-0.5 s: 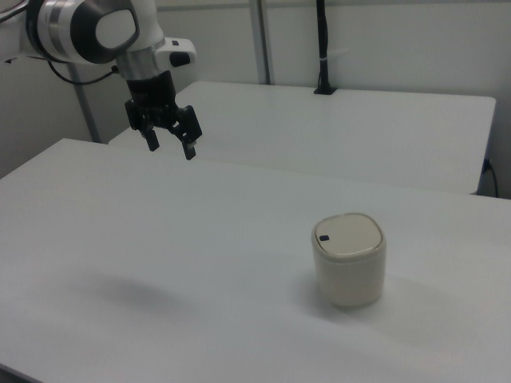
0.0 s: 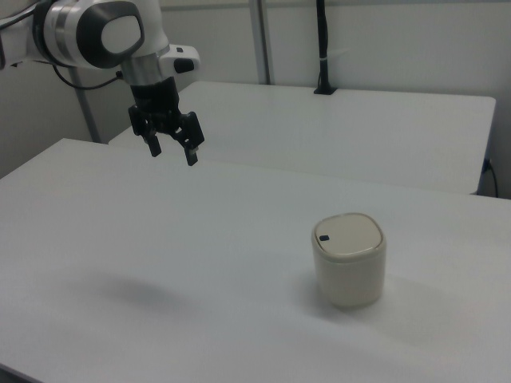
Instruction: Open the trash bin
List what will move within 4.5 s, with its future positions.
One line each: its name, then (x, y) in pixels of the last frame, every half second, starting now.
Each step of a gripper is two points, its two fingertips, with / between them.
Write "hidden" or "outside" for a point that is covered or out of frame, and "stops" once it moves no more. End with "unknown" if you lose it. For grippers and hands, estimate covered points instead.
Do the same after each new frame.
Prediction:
cream trash bin lid: (350, 234) (350, 234) (350, 234) (350, 234) (350, 234) (350, 233) (352, 229) (354, 225) (361, 218) (368, 212)
gripper: (192, 164)/(159, 156) (192, 167)/(167, 161) (202, 167)/(198, 165) (285, 185)/(284, 184) (325, 207)/(324, 206) (339, 229)/(339, 228) (340, 236)/(340, 235) (339, 212)/(338, 211) (250, 176)/(242, 172) (191, 161)/(157, 154)

